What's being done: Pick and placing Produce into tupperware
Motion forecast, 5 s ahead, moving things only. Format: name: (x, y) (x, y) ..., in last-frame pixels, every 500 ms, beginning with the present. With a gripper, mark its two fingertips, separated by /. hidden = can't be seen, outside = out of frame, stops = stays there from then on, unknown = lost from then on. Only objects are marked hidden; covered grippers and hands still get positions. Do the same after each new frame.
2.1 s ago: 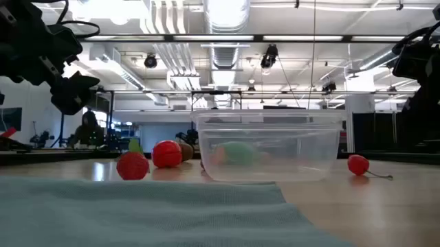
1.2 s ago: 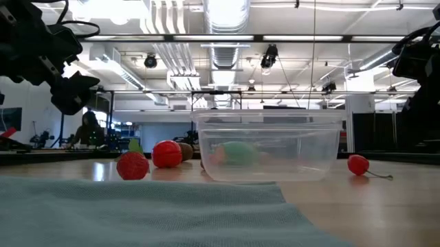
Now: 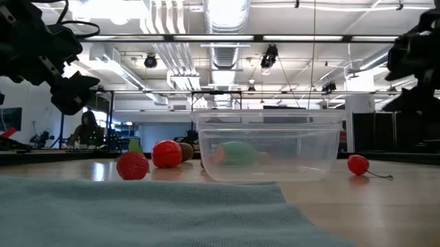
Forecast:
robot's right gripper: (385, 82)/(383, 110) (364, 54)/(365, 85) (344, 25)/(344, 54) (360, 40)/(366, 71) (409, 85)/(396, 105) outside/(409, 109) outside outside outside outside outside

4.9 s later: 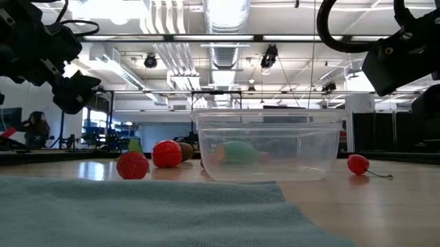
clear plastic tupperware: (269, 145) (269, 145) (269, 145) (282, 145) (304, 144) (310, 144) (296, 144) stops
round red toy fruit: hidden (390, 75) (337, 96) (305, 125) (310, 151) (310, 162) (297, 161) stops
red cherry with stem: (358, 165) (358, 165) (358, 165) (365, 165) (376, 165) stops
robot's right gripper: outside outside (295, 78)/(298, 84) (317, 135)/(317, 138) (336, 97)/(333, 96) (370, 139)/(363, 136) (397, 137)/(381, 133) (422, 156)/(391, 146) (408, 167)/(377, 155) (395, 171)/(367, 162) (389, 173)/(367, 169)

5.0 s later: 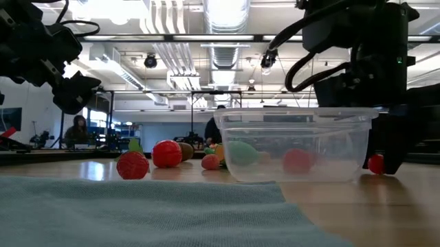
clear plastic tupperware: (296, 144) (296, 144) (296, 144) (296, 144) (296, 144) (296, 144) (296, 144) (291, 144) (287, 143) stops
red cherry with stem: (377, 164) (379, 163) (359, 162) (338, 161) (318, 160) stops
robot's right gripper: (389, 173)/(367, 169) (389, 170)/(377, 168) (332, 63)/(325, 69) (303, 108)/(295, 111) (290, 92)/(286, 97) (309, 108)/(322, 110) (310, 127)/(327, 128) (310, 150)/(329, 149) (305, 164)/(324, 162) (308, 164)/(319, 163) (286, 139)/(297, 141)

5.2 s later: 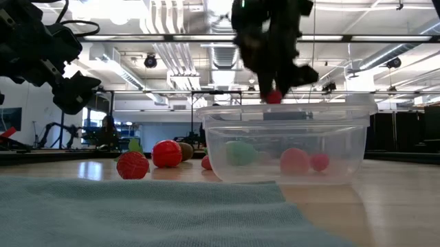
round red toy fruit: (294, 162) (298, 162) (302, 162) (305, 163) stops
red radish with green leaves: (273, 97) (280, 117) (287, 136) (294, 155) stops
peach-red toy fruit: (262, 158) (262, 158) (262, 158) (262, 158) (262, 158) (262, 158) (262, 158) (264, 158) (268, 143) (272, 129) (276, 114)
robot's right gripper: (265, 99)/(276, 106) (277, 97)/(285, 109) (257, 93)/(275, 106) (260, 122)/(275, 127) (261, 151)/(274, 150) (257, 150)/(271, 150) (257, 159)/(271, 157) (260, 164)/(270, 163) (260, 162)/(265, 162) (263, 76)/(267, 82) (278, 115)/(281, 121)

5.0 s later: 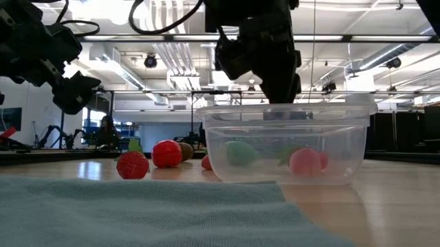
peach-red toy fruit: (276, 114) (244, 163) (232, 165) stops
toy corn in green husk: (236, 153) (236, 153) (236, 153) (236, 153) (236, 153) (236, 153) (236, 153) (231, 153) (226, 153) (223, 154) (223, 154)
small pink toy strawberry: (210, 162) (210, 162) (210, 162) (210, 162) (210, 162) (210, 162) (208, 162) (199, 163) (189, 163) (181, 164) (181, 164)
robot's right gripper: (278, 115)/(281, 121) (242, 87)/(250, 98) (190, 106)/(193, 108) (220, 126)/(226, 129) (234, 120)/(230, 121) (266, 135)/(258, 135) (267, 144)/(254, 142) (255, 150)/(242, 149) (238, 146)/(228, 144) (267, 136)/(281, 140) (227, 124)/(249, 135)

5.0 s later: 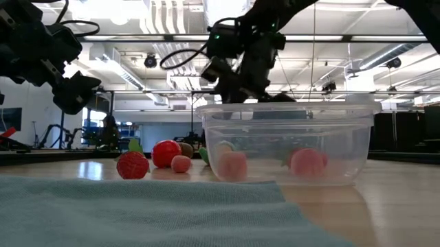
toy corn in green husk: (223, 154) (219, 154) (218, 154) (218, 154) (230, 104) (259, 96) (260, 134) (249, 153) (246, 153) stops
robot's right gripper: (227, 124)/(249, 135) (205, 143)/(230, 152) (191, 152)/(217, 159) (202, 153)/(222, 156) (194, 105)/(213, 113) (238, 90)/(255, 96) (257, 115)/(272, 120) (216, 78)/(223, 80) (232, 131)/(229, 130) (233, 154)/(228, 151) (227, 165)/(224, 161)

